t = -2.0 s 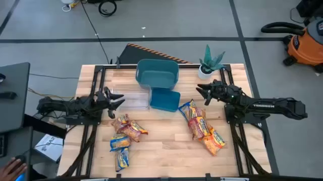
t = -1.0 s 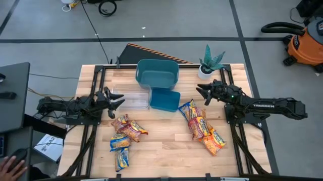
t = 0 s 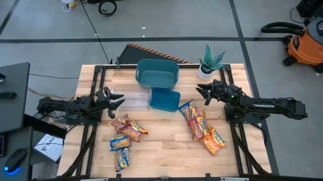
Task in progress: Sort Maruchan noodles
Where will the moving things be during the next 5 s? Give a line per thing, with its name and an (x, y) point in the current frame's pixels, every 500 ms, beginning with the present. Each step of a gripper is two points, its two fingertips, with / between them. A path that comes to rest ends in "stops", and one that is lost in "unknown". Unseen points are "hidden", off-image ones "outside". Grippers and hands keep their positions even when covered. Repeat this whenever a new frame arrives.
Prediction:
red noodle packet: (197, 116) (197, 116) (197, 116) (197, 116) (197, 116) (197, 116) (197, 116) (198, 116) (199, 116) (194, 108) (171, 96)
red noodle packet: (199, 128) (199, 128) (199, 128) (199, 128) (199, 128) (199, 128) (199, 128) (198, 128) (197, 129) (190, 130) (188, 130)
robot's right gripper: (196, 88)/(197, 85) (196, 88)/(197, 85) (196, 88)/(197, 85) (196, 88)/(197, 85) (197, 86)/(198, 83) (191, 94)/(192, 91) (178, 105)/(179, 101) (185, 108)/(187, 104) (193, 111)/(194, 108) (190, 103)/(190, 103) (169, 86)/(169, 86)

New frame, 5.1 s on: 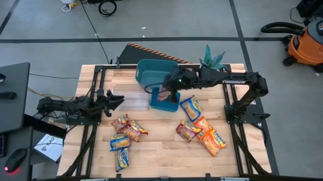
red noodle packet: (165, 94) (161, 83) (165, 76) (162, 76) stops
red noodle packet: (188, 130) (188, 130) (188, 130) (188, 130) (188, 130) (189, 130) (189, 130) (177, 119) (164, 109) (160, 94) (166, 75)
robot's right gripper: (162, 86)/(162, 85) (157, 70)/(157, 70) (164, 74)/(164, 73) (166, 87)/(166, 83) (174, 113)/(174, 108) (175, 134)/(174, 130) (178, 133)/(177, 129) (178, 130)/(178, 130) (165, 113)/(165, 113) (158, 79)/(158, 79) (166, 70)/(166, 69)

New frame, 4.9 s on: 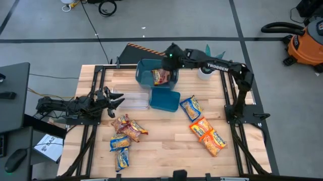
orange noodle packet: (213, 142) (213, 142) (213, 142) (213, 142) (214, 142) (215, 143) (216, 143) (216, 143) (196, 123) (176, 100) (172, 94)
robot's right gripper: (165, 68)/(165, 68) (171, 78)/(171, 74) (183, 97)/(183, 93) (192, 115)/(192, 111) (196, 139)/(195, 135) (201, 145)/(201, 140) (203, 146)/(201, 142) (204, 144)/(204, 144) (184, 121)/(184, 121) (167, 100)/(167, 100) (165, 98)/(165, 98)

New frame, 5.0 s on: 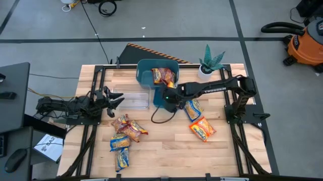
orange noodle packet: (172, 94) (170, 100) (166, 98) stops
orange noodle packet: (202, 129) (202, 129) (202, 129) (202, 129) (202, 129) (203, 129) (202, 129) (191, 107) (173, 97) (172, 100) (171, 101)
robot's right gripper: (165, 98)/(165, 98) (166, 107)/(166, 106) (160, 97)/(158, 94) (174, 116)/(173, 112) (188, 126)/(187, 120) (192, 130)/(190, 124) (191, 127)/(191, 127) (183, 103)/(183, 103) (172, 93)/(172, 93) (175, 98)/(175, 98) (175, 99)/(175, 99)

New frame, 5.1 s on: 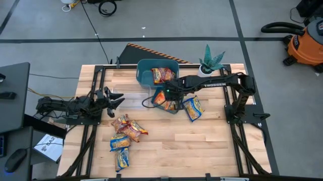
blue noodle packet: (193, 109) (195, 109) (195, 109) (195, 109) (195, 109) (194, 107) (193, 105) (193, 106) (193, 106) (188, 106) (166, 106)
robot's right gripper: (173, 98)/(173, 98) (178, 101)/(178, 100) (176, 100)/(176, 96) (187, 106)/(188, 100) (187, 107)/(188, 99) (189, 105)/(189, 103) (186, 101)/(187, 101) (187, 107)/(187, 103) (187, 105)/(187, 100) (189, 102)/(189, 101) (167, 104)/(167, 103)

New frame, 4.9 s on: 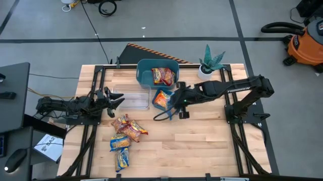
blue noodle packet: (172, 106) (149, 102) (140, 93) (135, 100) stops
robot's left gripper: (124, 94)/(125, 98) (124, 95)/(125, 99) (124, 95)/(125, 99) (124, 95)/(125, 99) (124, 95)/(125, 99) (123, 97)/(123, 101) (125, 115)/(126, 118) (122, 124)/(125, 128) (119, 124)/(121, 128) (117, 125)/(117, 125) (135, 95)/(135, 95)
robot's right gripper: (173, 102)/(173, 102) (146, 103)/(146, 103) (143, 92)/(143, 92) (149, 96)/(149, 92) (165, 89)/(165, 85) (174, 88)/(175, 84) (171, 98)/(172, 94) stops

